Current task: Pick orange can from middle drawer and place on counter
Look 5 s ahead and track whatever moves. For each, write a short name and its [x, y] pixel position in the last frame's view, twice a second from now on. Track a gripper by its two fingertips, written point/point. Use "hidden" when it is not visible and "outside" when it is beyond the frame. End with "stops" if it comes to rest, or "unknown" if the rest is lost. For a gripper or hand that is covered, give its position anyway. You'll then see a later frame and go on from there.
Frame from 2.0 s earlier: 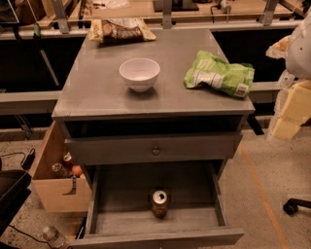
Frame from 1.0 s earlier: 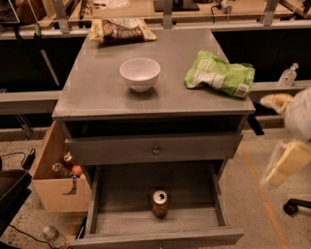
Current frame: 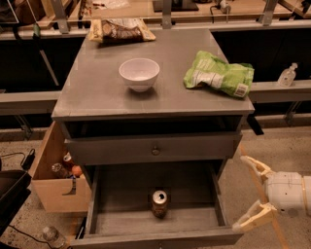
orange can: [160, 204] [160, 204] [160, 204] [160, 204] [160, 204] [160, 204] [160, 204] [159, 203] [158, 203] [160, 201] [165, 199]
robot gripper: [241, 158]/[233, 228] [234, 159]/[226, 227] [214, 162]/[207, 224] [192, 166]/[187, 222] [179, 172]/[175, 222] [172, 174]/[166, 220] [164, 178]/[157, 216] [158, 185]/[152, 209] [155, 189]/[150, 207] [157, 187]/[151, 206] [161, 184]/[155, 205]

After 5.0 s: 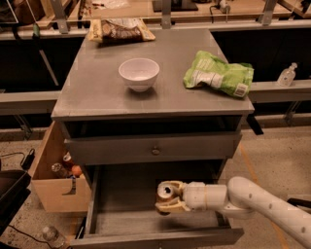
orange can: [165, 199] [176, 184] [183, 160] [190, 141] [196, 132] [210, 99] [219, 69] [219, 40] [218, 11] [212, 10] [190, 11]
robot gripper: [161, 184]/[155, 205] [172, 167]/[165, 189] [179, 142]/[171, 163] [185, 122]/[176, 143] [190, 114]/[181, 134] [204, 80]/[195, 98] [214, 51]/[205, 66] [214, 26]/[205, 35] [214, 0]/[206, 4] [208, 0]/[199, 4] [187, 0]/[178, 6]

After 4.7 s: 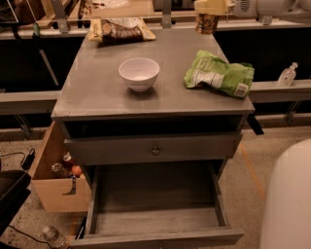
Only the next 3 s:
orange can: [207, 10] [182, 11] [165, 17] [159, 26] [155, 33] [152, 36] [151, 37]
robot gripper: [204, 0]/[194, 5] [179, 0]/[170, 6] [162, 3]/[154, 11] [155, 15]/[147, 23] [151, 21]/[143, 30] [148, 25]/[141, 33] [147, 25]/[139, 34]

